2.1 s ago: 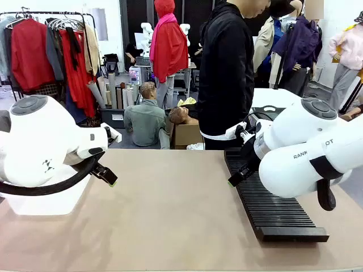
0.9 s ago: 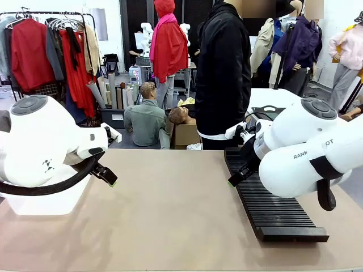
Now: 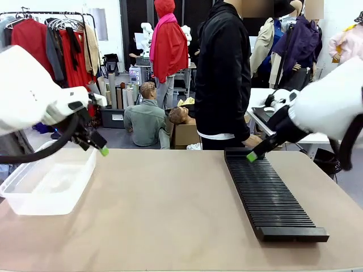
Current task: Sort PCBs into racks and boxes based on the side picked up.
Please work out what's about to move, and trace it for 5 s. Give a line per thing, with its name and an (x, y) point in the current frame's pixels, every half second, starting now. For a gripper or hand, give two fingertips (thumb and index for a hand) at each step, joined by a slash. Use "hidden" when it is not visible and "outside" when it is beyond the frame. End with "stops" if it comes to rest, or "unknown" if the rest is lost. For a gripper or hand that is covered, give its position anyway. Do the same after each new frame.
green circuit board: hidden hidden (286, 124) (273, 117) (249, 119) (206, 119) (175, 123) (150, 127) (148, 132) (157, 125) (164, 123)
green circuit board: (274, 116) (275, 116) (276, 115) (270, 110) (264, 114) (236, 119) (209, 123) (186, 126) (183, 128) (186, 129) (188, 131)
black tray with handles: (283, 119) (283, 120) (283, 120) (275, 113) (262, 116) (228, 119) (197, 123) (172, 127) (168, 130) (172, 131) (174, 132)
hand on the left: (262, 141)/(263, 145) (281, 123)/(284, 129) (288, 124)/(288, 131) (271, 121)/(269, 126) (233, 120)/(230, 124) (188, 113)/(187, 119) (169, 115)/(158, 120) (154, 118)/(135, 123) (161, 127)/(134, 132) (159, 123)/(146, 122) (164, 118)/(160, 120)
hand on the right: outside (255, 103)/(259, 100) (259, 105)/(263, 103) (263, 103)/(267, 100) (270, 107)/(275, 105) (254, 114)/(260, 113) (229, 118)/(235, 120) (209, 121)/(214, 126) (205, 121)/(210, 124) (209, 124)/(212, 129) (211, 125)/(214, 131)
robot's left gripper: (107, 156)/(89, 150) (93, 133)/(80, 138) (61, 126)/(52, 136) (49, 119)/(44, 132) (47, 114)/(47, 129) (46, 114)/(46, 129) (43, 117)/(43, 132) (43, 123)/(43, 138) stops
robot's right gripper: (265, 151)/(249, 158) (278, 138)/(268, 136) (296, 140)/(296, 129) (310, 139)/(317, 122) (306, 139)/(317, 121) (310, 140)/(323, 122) (313, 137)/(325, 119) (317, 134)/(330, 116) stops

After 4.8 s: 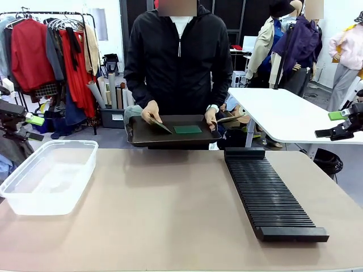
green circuit board: (161, 126) (170, 119) (177, 119) (176, 119) (175, 119) (172, 121) (175, 122) (177, 123) (179, 125) (182, 125) (184, 127)
green circuit board: (188, 129) (189, 133) (189, 138) (187, 138) (184, 138) (184, 139) (185, 138) (188, 138) (189, 138) (191, 138) (192, 139)
black tray with handles: (174, 131) (175, 135) (175, 140) (173, 141) (171, 143) (170, 142) (171, 141) (174, 140) (174, 139) (176, 140) (178, 140)
hand on the left: (161, 122)/(152, 124) (170, 112)/(171, 115) (176, 112)/(178, 114) (175, 112)/(177, 114) (174, 112)/(176, 113) (171, 113)/(175, 114) (175, 115)/(178, 115) (177, 115)/(181, 116) (179, 117)/(183, 117) (182, 117)/(186, 117) (184, 119)/(188, 118)
hand on the right: (210, 124)/(214, 129) (211, 127)/(214, 133) (210, 131)/(213, 136) (208, 131)/(210, 135) (205, 130)/(208, 135) (204, 131)/(207, 136) (206, 131)/(209, 136) (209, 132)/(212, 137) (210, 133)/(214, 138) (212, 134)/(216, 139) (213, 135)/(217, 139)
robot's right gripper: (317, 134)/(330, 116) (317, 134)/(330, 116) (317, 134)/(330, 116) (317, 134)/(330, 116) (315, 133)/(328, 115) (301, 124)/(316, 103) (279, 120)/(288, 97) (256, 123)/(258, 101) (238, 124)/(239, 103) (228, 128)/(228, 109) (219, 131)/(220, 113)

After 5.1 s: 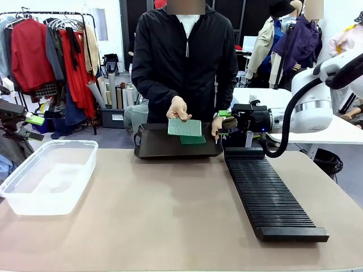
green circuit board: (185, 128) (187, 128) (188, 128) (190, 128) (192, 128) stops
hand on the left: (184, 119)/(189, 118) (186, 120)/(191, 118) (187, 120)/(192, 118) (188, 121)/(193, 118) (190, 120)/(194, 118) (191, 120)/(195, 117) (191, 120)/(196, 116) (192, 119)/(196, 116) (192, 119)/(196, 116) (192, 118)/(196, 114) (169, 124)/(168, 129)
robot's right gripper: (218, 131)/(220, 114) (212, 133)/(215, 116) (207, 131)/(210, 115) (203, 134)/(205, 119) (201, 132)/(203, 118) (199, 129)/(199, 120) (197, 125)/(197, 124) stops

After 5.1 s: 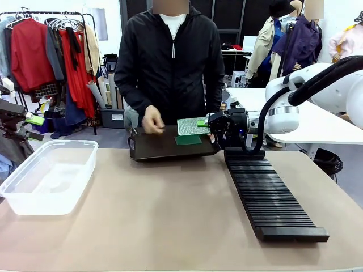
green circuit board: (193, 126) (204, 126) (215, 126) (228, 129) (239, 139) (247, 145) (254, 147) (254, 151) (253, 154) stops
black tray with handles: (174, 142) (171, 142) (169, 141) (168, 141) (169, 139) stops
hand on the left: (163, 126)/(161, 133) (147, 131)/(146, 138) (132, 137)/(130, 144) (126, 138)/(125, 145) (128, 136)/(126, 142) (130, 133)/(128, 139) stops
robot's right gripper: (198, 124)/(198, 124) (201, 123)/(201, 123) (215, 122)/(215, 122) (234, 127)/(234, 126) (245, 138)/(245, 138) (252, 143)/(252, 143) (259, 146)/(259, 146) (259, 150)/(259, 150) (258, 152)/(258, 152) stops

